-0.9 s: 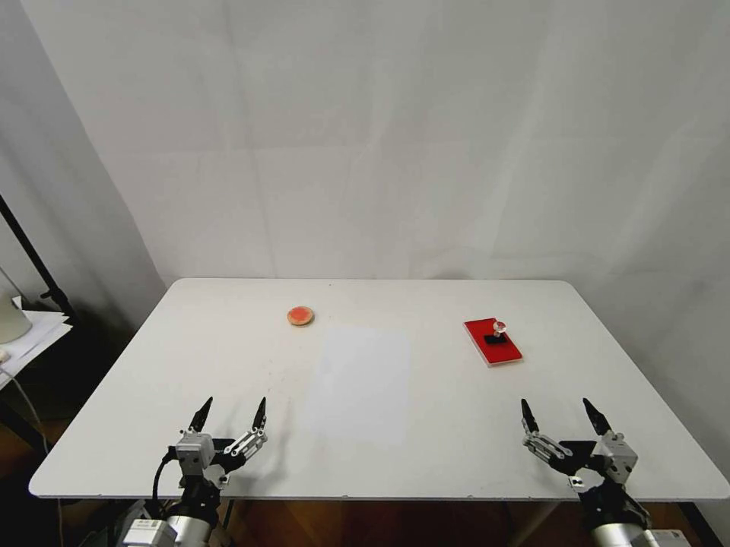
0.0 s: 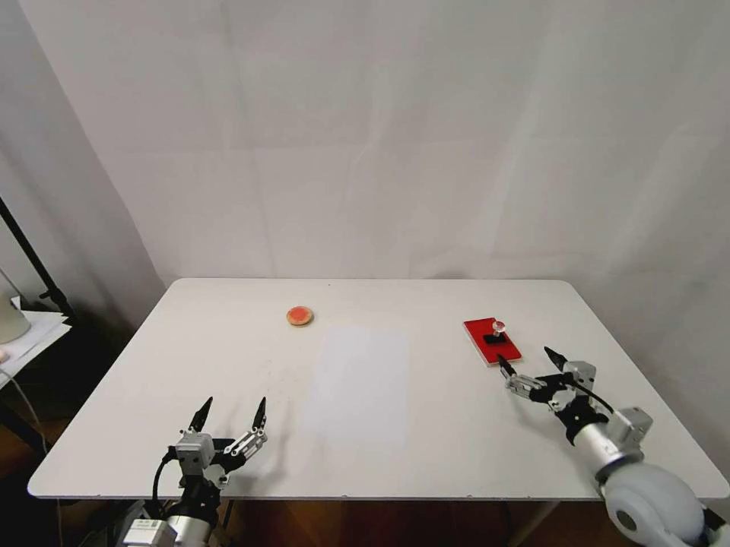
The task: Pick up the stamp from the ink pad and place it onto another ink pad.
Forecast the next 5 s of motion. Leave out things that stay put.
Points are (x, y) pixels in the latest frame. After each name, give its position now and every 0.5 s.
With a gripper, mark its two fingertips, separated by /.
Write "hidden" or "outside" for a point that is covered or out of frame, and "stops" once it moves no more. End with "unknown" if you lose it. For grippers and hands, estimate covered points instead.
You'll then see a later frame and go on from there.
clear-handled black stamp: (496, 333) (497, 333) (497, 333) (496, 333) (500, 335) (416, 309) (363, 337) (357, 339) (319, 310) (296, 294) (297, 301)
robot's right gripper: (548, 346)/(502, 352) (523, 325)/(483, 326) (517, 326)/(482, 325) (503, 326)/(490, 326) (500, 327)/(496, 327) (419, 299)/(415, 300) (361, 328)/(357, 330) (363, 338)/(360, 339) (307, 276)/(303, 278) (296, 292)/(293, 294) (290, 298)/(287, 300)

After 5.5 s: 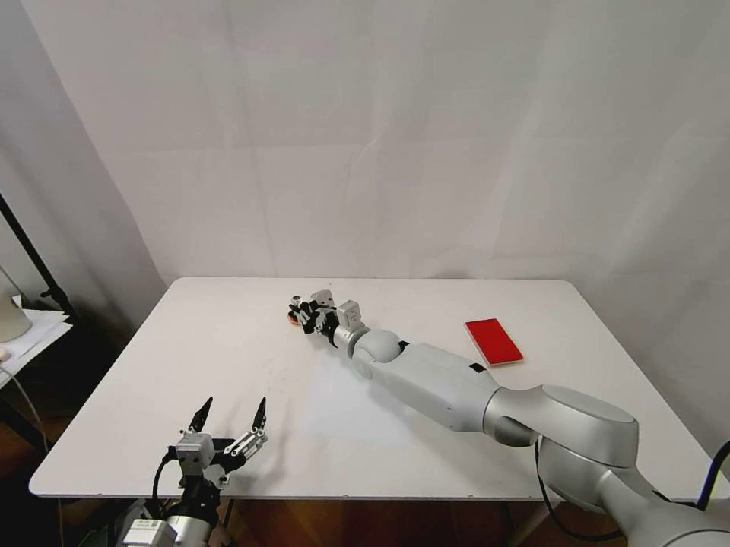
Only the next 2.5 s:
robot's right gripper: (295, 300)/(291, 302) (296, 300)/(290, 303) (304, 292)/(279, 306) (377, 288)/(343, 315) (596, 257)/(535, 269) (600, 400)/(539, 400)

